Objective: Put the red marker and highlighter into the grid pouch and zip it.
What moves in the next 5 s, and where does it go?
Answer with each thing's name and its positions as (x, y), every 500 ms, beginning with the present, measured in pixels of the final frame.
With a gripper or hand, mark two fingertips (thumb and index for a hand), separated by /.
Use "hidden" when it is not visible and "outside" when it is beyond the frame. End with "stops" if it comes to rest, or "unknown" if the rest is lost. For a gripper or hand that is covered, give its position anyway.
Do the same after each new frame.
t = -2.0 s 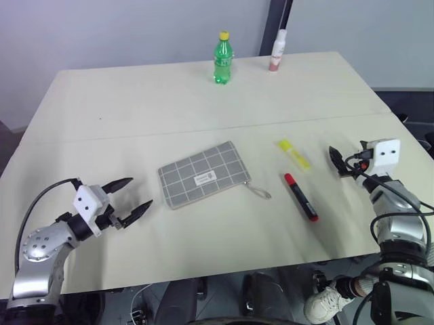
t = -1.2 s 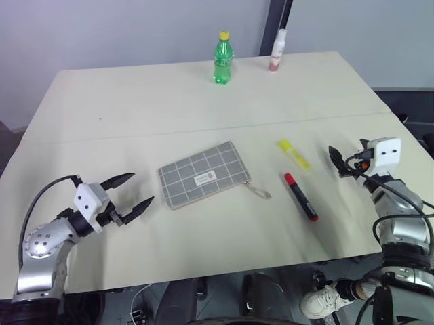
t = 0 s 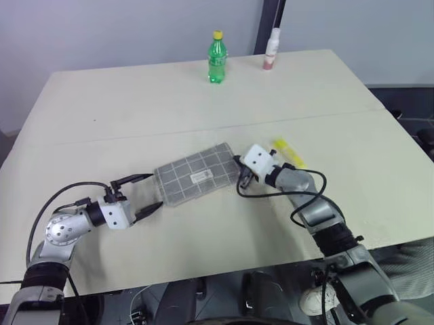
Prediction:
gray grid zipper pouch: (200, 174) (199, 173) (199, 170) (200, 166) (202, 163) (203, 161) (212, 155) (223, 155) (206, 150) (210, 150) (213, 151)
left gripper: (154, 174)/(163, 202) (157, 171)/(161, 200) (176, 177)/(171, 190) (177, 176)/(174, 182) (179, 175)/(176, 181) (180, 173)/(176, 180) (190, 167)/(187, 173) (201, 165)/(197, 173) (186, 160)/(184, 167) (190, 161)/(188, 168) (192, 162)/(190, 169)
right gripper: (233, 157)/(239, 155) (228, 160)/(235, 158) (229, 158)/(235, 156) (236, 145)/(252, 131) (229, 181)/(249, 165) (239, 170)/(244, 167) (201, 171)/(207, 166) (200, 184)/(202, 175) (269, 160)/(298, 142) (278, 156)/(306, 143) (285, 156)/(307, 146)
human hand: outside outside outside outside outside outside outside outside (429, 173)/(418, 169) (431, 172)/(423, 169) (433, 170)/(428, 167)

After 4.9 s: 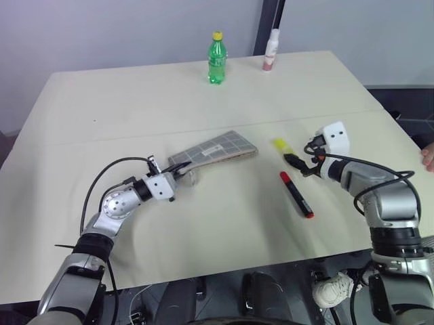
gray grid zipper pouch: (213, 150) (216, 153) (216, 149) (219, 149) (224, 149) (227, 154) (222, 153) (221, 152) (223, 152) (230, 156) (237, 157)
yellow highlighter: (290, 154) (291, 152) (280, 142) (268, 154) (252, 159) (236, 159) hidden hidden hidden hidden hidden
red and black marker: (297, 194) (297, 194) (297, 194) (297, 194) (297, 194) (297, 194) (297, 194) (299, 194) (299, 188) (284, 178) (256, 165)
left gripper: (192, 162)/(190, 169) (193, 164)/(191, 171) (195, 159)/(193, 166) (197, 157)/(195, 164) (202, 158)/(200, 165) (205, 157)/(202, 164) (194, 156)/(193, 162) (194, 157)/(192, 164) (196, 159)/(194, 166) (203, 160)/(201, 167) (215, 161)/(212, 168)
right gripper: (283, 154)/(309, 144) (292, 163)/(301, 157) (283, 156)/(294, 146) (271, 166)/(280, 156) (255, 169)/(260, 157) (236, 168)/(243, 148) (257, 174)/(277, 148) (290, 209)/(315, 192) (300, 201)/(311, 194) (289, 186)/(294, 179) (256, 169)/(259, 164)
human hand: (433, 171)/(427, 169) (433, 165)/(431, 160) outside outside outside outside outside outside outside outside outside

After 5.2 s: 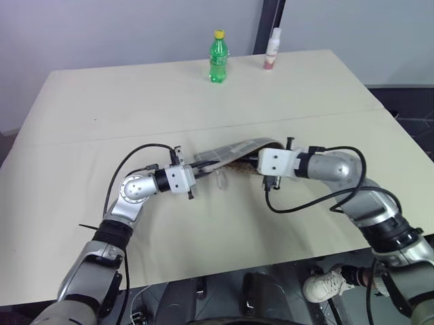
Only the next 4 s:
gray grid zipper pouch: (239, 156) (243, 160) (249, 165) (258, 163) (261, 164) (259, 163) (259, 159) (260, 165) (262, 170)
left gripper: (220, 161)/(217, 169) (220, 164)/(218, 171) (225, 165)/(222, 171) (235, 165)/(231, 170) (240, 164)/(235, 169) (238, 161)/(233, 166) (227, 154)/(222, 160) (196, 147)/(202, 162) (165, 139)/(181, 164)
right gripper: (239, 161)/(241, 157) (233, 173)/(240, 156) (241, 187)/(255, 158) (227, 200)/(245, 180) (221, 184)/(242, 175) (234, 176)/(241, 173) (286, 171)/(292, 169) (294, 195)/(303, 180) (301, 218)/(315, 192)

